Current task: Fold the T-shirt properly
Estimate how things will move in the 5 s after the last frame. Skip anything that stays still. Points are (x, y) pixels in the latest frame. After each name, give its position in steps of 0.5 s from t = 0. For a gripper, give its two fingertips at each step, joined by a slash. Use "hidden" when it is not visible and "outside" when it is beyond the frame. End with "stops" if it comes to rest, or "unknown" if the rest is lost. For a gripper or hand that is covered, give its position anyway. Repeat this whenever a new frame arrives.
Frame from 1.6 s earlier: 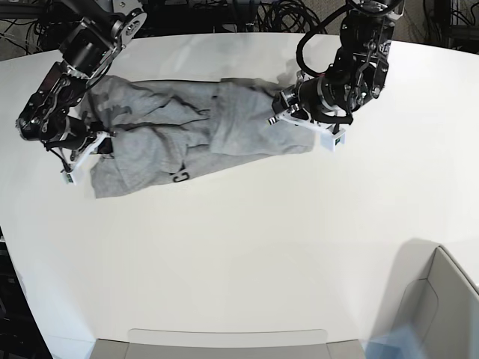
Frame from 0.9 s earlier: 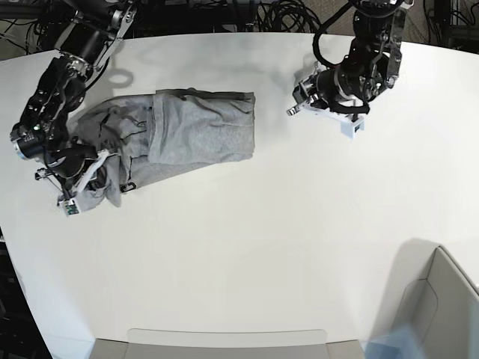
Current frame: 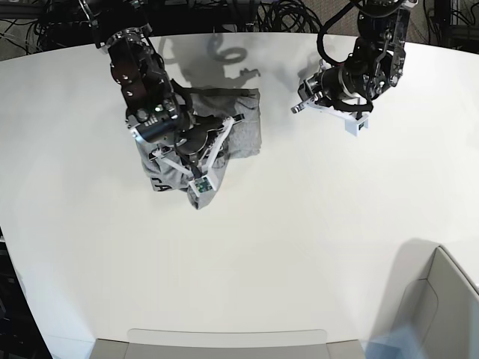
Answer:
grey T-shirt with black lettering: (198, 141) (198, 140) (198, 139) (199, 138) (200, 137) (201, 136) (200, 138) (201, 135) (201, 135) (202, 134) (205, 133)
robot's left gripper: (294, 95)/(294, 95) (294, 94)/(293, 94) (294, 95)/(293, 95) (293, 102)/(293, 102) (294, 101)/(294, 101) (293, 102)/(293, 102) (293, 102)/(293, 102) (293, 101)/(292, 102) (293, 102)/(292, 102) (293, 101)/(292, 102) (239, 110)/(239, 110)
robot's right gripper: (214, 153)/(212, 154) (255, 153)/(233, 163) (129, 208)/(129, 208) (186, 147)/(186, 147) (252, 78)/(252, 78) (191, 153)/(191, 154) (256, 93)/(256, 93) (193, 167)/(193, 167) (234, 179)/(234, 179) (254, 189)/(254, 189) (152, 195)/(152, 195)

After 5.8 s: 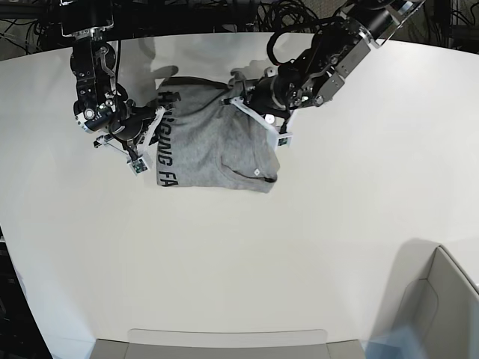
grey T-shirt with black lettering: (215, 135) (234, 144) (242, 157) (270, 169) (304, 182) (345, 191) (372, 186) (371, 182) stops
robot's left gripper: (239, 97)/(238, 97) (263, 126)/(262, 126) (272, 200)/(271, 200) (240, 169)/(240, 169) (249, 139)/(249, 139) (349, 158)/(349, 158) (367, 161)/(367, 161) (387, 212)/(387, 213) (399, 126)/(399, 126) (405, 68)/(405, 68) (381, 4)/(380, 4)
robot's right gripper: (151, 140)/(151, 141) (189, 128)/(189, 128) (186, 116)/(186, 116) (135, 158)/(135, 158) (136, 144)/(136, 144) (137, 135)/(137, 135) (138, 137)/(138, 137) (153, 164)/(153, 164) (155, 115)/(155, 115) (133, 55)/(132, 55) (142, 6)/(142, 6)

